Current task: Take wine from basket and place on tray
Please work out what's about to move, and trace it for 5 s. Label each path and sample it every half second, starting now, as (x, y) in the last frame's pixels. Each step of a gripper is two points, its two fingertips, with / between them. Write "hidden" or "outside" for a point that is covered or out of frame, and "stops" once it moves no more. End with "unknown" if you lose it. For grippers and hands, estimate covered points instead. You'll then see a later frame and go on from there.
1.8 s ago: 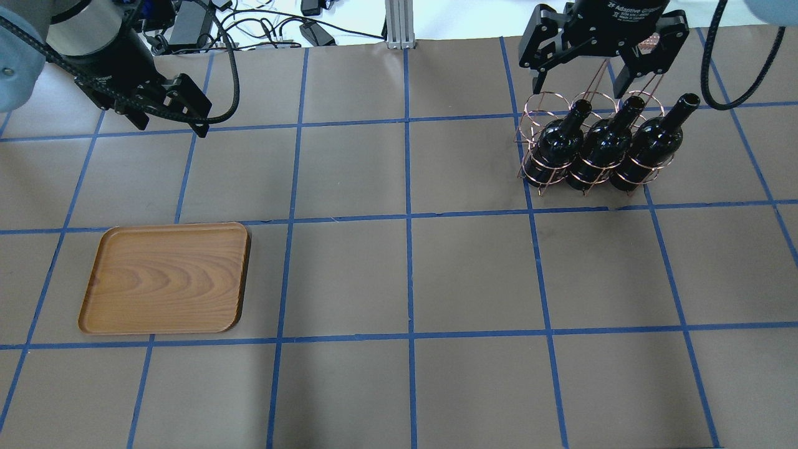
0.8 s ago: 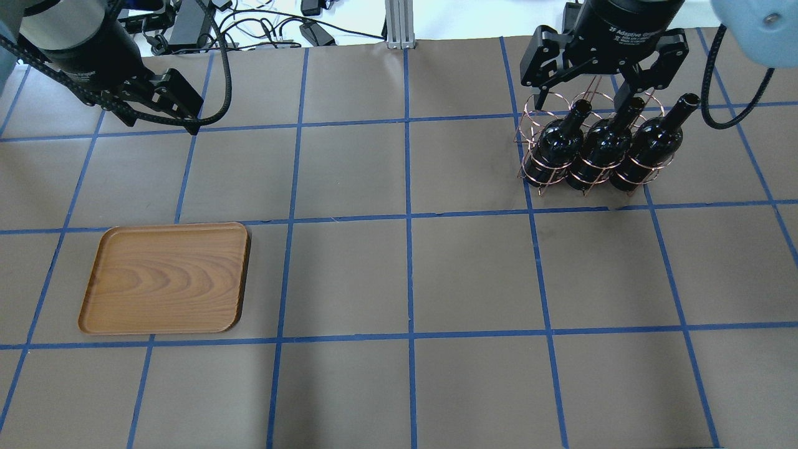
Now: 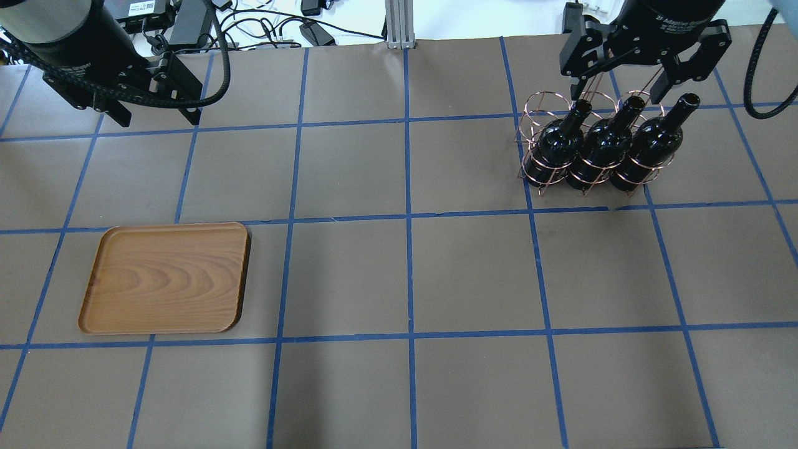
dark wine bottle: (603, 147) (603, 147) (603, 147) (603, 147) (603, 147) (603, 147) (603, 147) (603, 147) (620, 123) (633, 136) (489, 167)
robot's left gripper: (140, 120)/(202, 118) (158, 127)/(221, 122) (161, 135)/(224, 130) (159, 139)/(222, 134) (159, 150)/(222, 146) (143, 154)/(209, 151) (130, 138)/(198, 133) (140, 143)/(206, 138) (148, 147)/(213, 143) (145, 148)/(209, 147) (143, 152)/(208, 152)
robot's right gripper: (577, 93)/(650, 97) (586, 93)/(658, 95) (629, 90)/(692, 88) (619, 100)/(677, 101) (608, 107)/(662, 107) (608, 113)/(652, 113) (613, 117)/(642, 117) (618, 117)/(637, 117) (643, 86)/(665, 86) (672, 100)/(701, 102) (496, 130)/(521, 132)

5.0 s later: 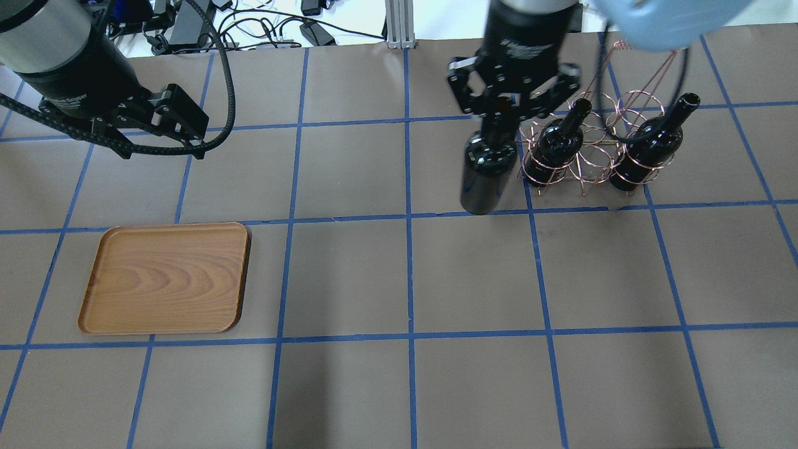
dark wine bottle: (489, 167) (399, 192) (387, 197) (385, 200) stops
robot's left gripper: (143, 152)/(208, 152) (142, 152)/(208, 152) (142, 151)/(208, 151) (141, 151)/(207, 151) (143, 151)/(208, 151) (164, 151)/(228, 150) (215, 157)/(281, 158) (277, 157)/(343, 162) (299, 167)/(364, 167) (302, 164)/(365, 163) (319, 148)/(380, 146)
robot's right gripper: (496, 130)/(521, 132) (385, 163)/(405, 165) (375, 179)/(394, 181) (363, 162)/(409, 167) (461, 91)/(521, 85) (564, 81)/(630, 68) (570, 124)/(636, 113) stops

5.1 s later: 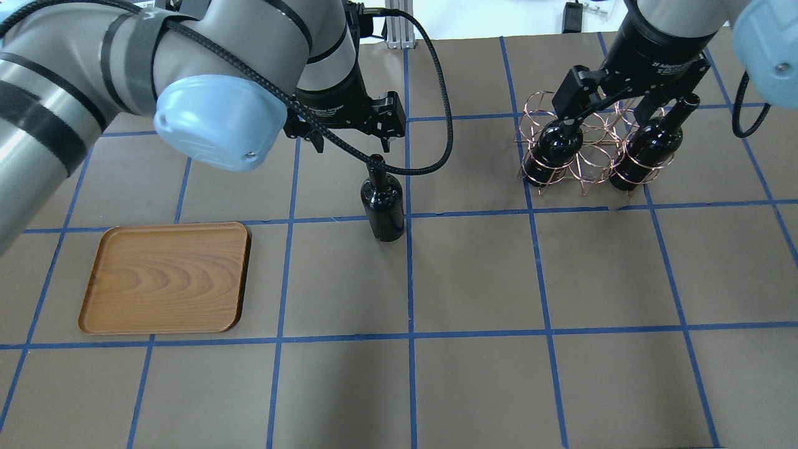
dark wine bottle: (383, 202) (383, 202) (383, 202) (383, 202) (384, 203) (384, 204) (346, 196) (261, 176) (180, 184) (136, 221) (130, 233)
robot's left gripper: (328, 145)/(387, 144) (349, 154)/(404, 155) (357, 164)/(402, 168) (362, 167)/(398, 171) (367, 169)/(394, 173) (371, 171)/(390, 174) (333, 156)/(353, 160) (243, 135)/(263, 139) (144, 142)/(163, 148) (94, 179)/(111, 184) (87, 200)/(103, 204)

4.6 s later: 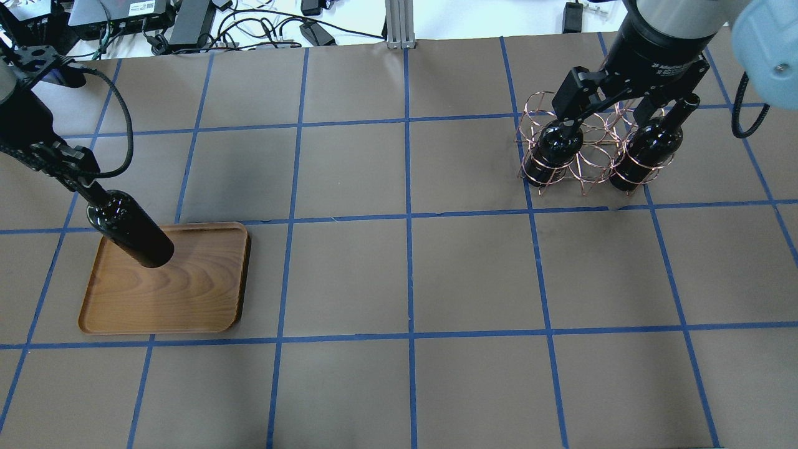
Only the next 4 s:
dark wine bottle: (128, 227) (130, 234) (132, 241) (131, 251) stops
robot's left gripper: (90, 184)/(107, 189) (89, 202)/(104, 206) (91, 204)/(107, 208) (90, 205)/(107, 209) (59, 194)/(108, 202) (102, 171)/(160, 175) (172, 167)/(235, 168) (187, 157)/(250, 159) (187, 156)/(250, 157)

